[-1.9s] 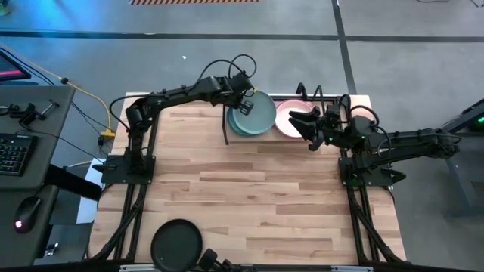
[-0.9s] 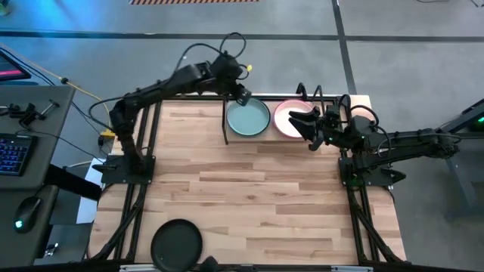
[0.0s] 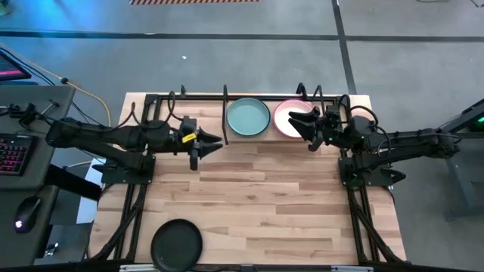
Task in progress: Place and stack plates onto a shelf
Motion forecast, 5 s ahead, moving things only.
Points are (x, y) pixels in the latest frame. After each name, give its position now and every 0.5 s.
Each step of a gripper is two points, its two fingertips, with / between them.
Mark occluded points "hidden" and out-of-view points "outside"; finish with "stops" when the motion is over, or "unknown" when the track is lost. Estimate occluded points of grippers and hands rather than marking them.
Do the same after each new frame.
black plate: (176, 246) (176, 246) (176, 246) (177, 246) (194, 230) (212, 211) (218, 202) stops
robot's left gripper: (222, 139)/(223, 144) (221, 143)/(221, 149) (183, 215)/(183, 220) (175, 241)/(175, 241) (191, 226)/(191, 226) (209, 206)/(209, 206) (230, 187)/(230, 187) (236, 168)/(236, 168) (215, 139)/(215, 139) (207, 138)/(207, 138) (207, 138)/(207, 138)
robot's right gripper: (289, 119)/(289, 115) (288, 121)/(288, 116) (286, 125)/(286, 120) (285, 126)/(285, 122) (284, 128)/(285, 123) (284, 128)/(285, 123) (284, 128)/(285, 123) (284, 127)/(284, 123) (266, 154)/(267, 150) (248, 173)/(253, 170) (237, 189)/(242, 186)

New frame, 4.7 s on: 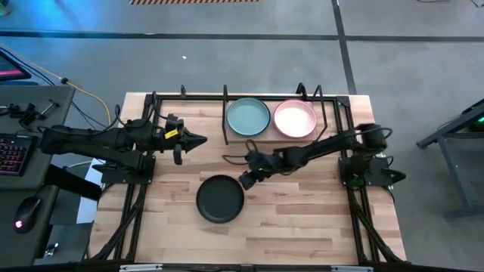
black plate: (220, 199) (221, 199) (230, 198) (251, 194) (267, 175) (268, 175) (268, 175) (267, 174) (262, 152) (257, 131) (250, 114)
robot's left gripper: (207, 138)/(207, 138) (207, 138)/(207, 138) (207, 138)/(207, 138) (207, 135)/(207, 135) (206, 132)/(206, 132) (206, 131)/(206, 131) (206, 131)/(206, 131) (206, 129)/(206, 129) (206, 129)/(206, 129) (197, 116)/(197, 116) (195, 113)/(195, 113)
robot's right gripper: (241, 182)/(246, 179) (238, 190)/(243, 187) (241, 188)/(242, 188) (265, 176)/(265, 176) (277, 145)/(277, 145) (282, 154)/(282, 154) (290, 166)/(297, 165) (282, 175)/(290, 174) (284, 172)/(284, 172) (282, 143)/(282, 143) (269, 116)/(269, 116)

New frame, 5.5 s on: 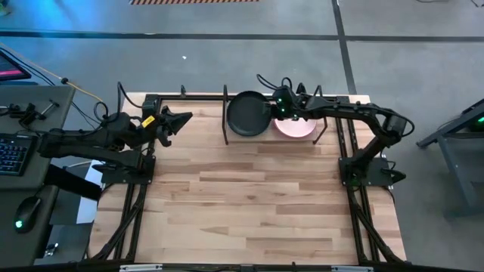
robot's left gripper: (192, 113)/(192, 113) (192, 113)/(192, 113) (192, 113)/(192, 113) (192, 112)/(192, 112) (193, 114)/(193, 114) (194, 116)/(194, 116) (187, 129)/(187, 129) (185, 136)/(185, 136) (191, 144)/(191, 144) stops
robot's right gripper: (268, 115)/(268, 115) (265, 116)/(270, 117) (266, 117)/(273, 117) (276, 124)/(280, 121) (279, 133)/(279, 133) (280, 134)/(280, 134) (280, 134)/(280, 134) (280, 134)/(280, 134) (292, 141)/(292, 141) (304, 157)/(304, 157) (310, 152)/(310, 152)

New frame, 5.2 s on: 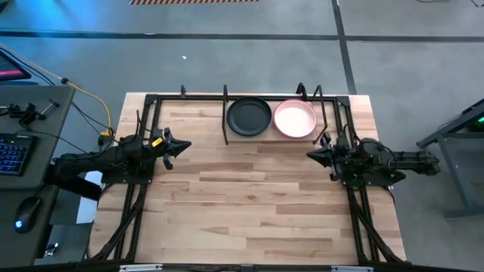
robot's left gripper: (191, 143)/(191, 143) (191, 144)/(191, 144) (191, 143)/(191, 143) (191, 144)/(191, 144) (191, 156)/(191, 156) stops

